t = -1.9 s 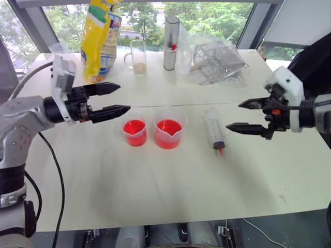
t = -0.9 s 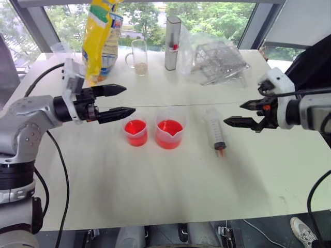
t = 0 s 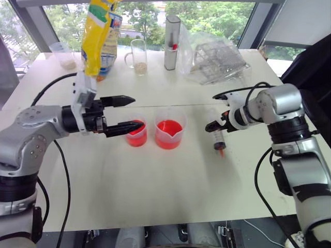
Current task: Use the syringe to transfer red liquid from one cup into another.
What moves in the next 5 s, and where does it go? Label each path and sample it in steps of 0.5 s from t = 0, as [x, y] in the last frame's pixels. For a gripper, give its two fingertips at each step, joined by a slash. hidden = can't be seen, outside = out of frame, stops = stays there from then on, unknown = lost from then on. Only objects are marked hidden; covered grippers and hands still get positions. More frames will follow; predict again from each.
clear plastic syringe: [215, 131] [221, 132] [201, 121] [181, 110] [166, 101] [164, 105] stops
left gripper: [136, 100]/[144, 123] [136, 101]/[145, 124] [139, 87]/[147, 111] [143, 72]/[150, 97] [148, 60]/[154, 85] [154, 69]/[160, 93] [161, 76]/[165, 93] [161, 82]/[163, 88] [160, 83]/[162, 87] [161, 80]/[163, 84] [161, 78]/[163, 82]
right gripper: [210, 124]/[205, 130] [214, 123]/[210, 130] [198, 114]/[190, 122] [181, 105]/[170, 114] [169, 98]/[156, 107] [167, 101]/[154, 110] [167, 103]/[154, 113] stops

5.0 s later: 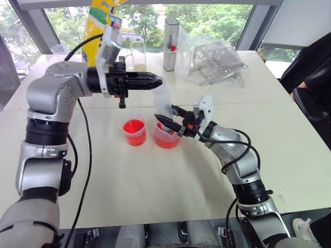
clear plastic syringe: [164, 107] [164, 106] [164, 105] [163, 102] [164, 96] [152, 80] [120, 56] [118, 76] [117, 89] [118, 92] [119, 93]
left gripper: [161, 78]/[163, 82] [160, 76]/[162, 81] [160, 74]/[162, 79] [159, 72]/[161, 77] [148, 67]/[153, 82] [120, 50]/[129, 72] [83, 20]/[95, 41] [93, 29]/[105, 50] [102, 38]/[109, 52] [108, 48]/[113, 55] [111, 53]/[115, 59]
right gripper: [167, 105]/[154, 115] [167, 105]/[154, 115] [167, 105]/[154, 115] [166, 104]/[154, 113] [167, 97]/[155, 106] [156, 81]/[142, 92] [125, 58]/[107, 70] [121, 76]/[106, 88] [120, 87]/[106, 99] [121, 89]/[108, 102] [121, 87]/[108, 99]

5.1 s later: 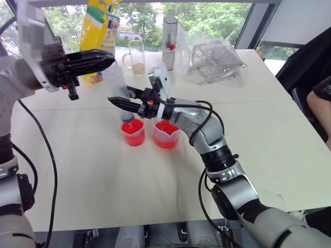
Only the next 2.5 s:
clear plastic syringe: [119, 93] [119, 93] [121, 84] [132, 61] [173, 43] [206, 110]
left gripper: [111, 54]/[115, 59] [111, 54]/[115, 60] [107, 47]/[113, 53] [92, 44]/[105, 59] [99, 77]/[112, 94] [112, 94]/[125, 113]
right gripper: [121, 86]/[108, 98] [121, 86]/[107, 98] [122, 79]/[108, 91] [134, 58]/[119, 68] [173, 39]/[161, 45] [204, 102]/[196, 110]

